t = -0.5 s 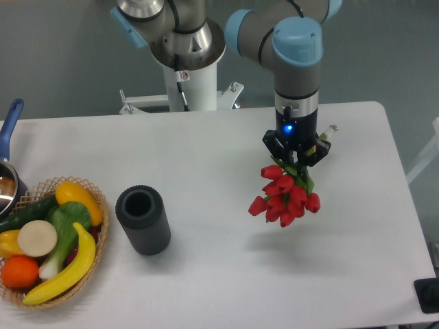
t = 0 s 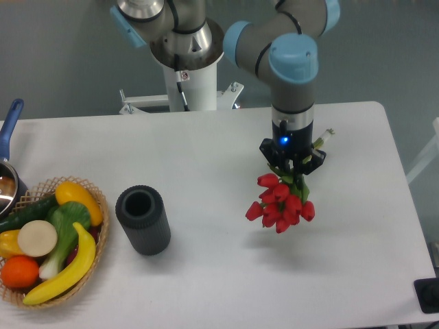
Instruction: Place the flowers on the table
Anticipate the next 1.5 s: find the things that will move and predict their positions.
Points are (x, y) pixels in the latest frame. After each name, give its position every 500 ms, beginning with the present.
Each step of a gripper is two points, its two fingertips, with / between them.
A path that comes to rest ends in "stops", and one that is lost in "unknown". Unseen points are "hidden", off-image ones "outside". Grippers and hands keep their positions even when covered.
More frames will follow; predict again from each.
red tulip bouquet: (285, 195) (279, 216) (280, 237) (284, 247)
robot gripper: (289, 173)/(298, 175) (281, 198)/(290, 201) (272, 212)/(293, 219) (265, 212)/(301, 223)

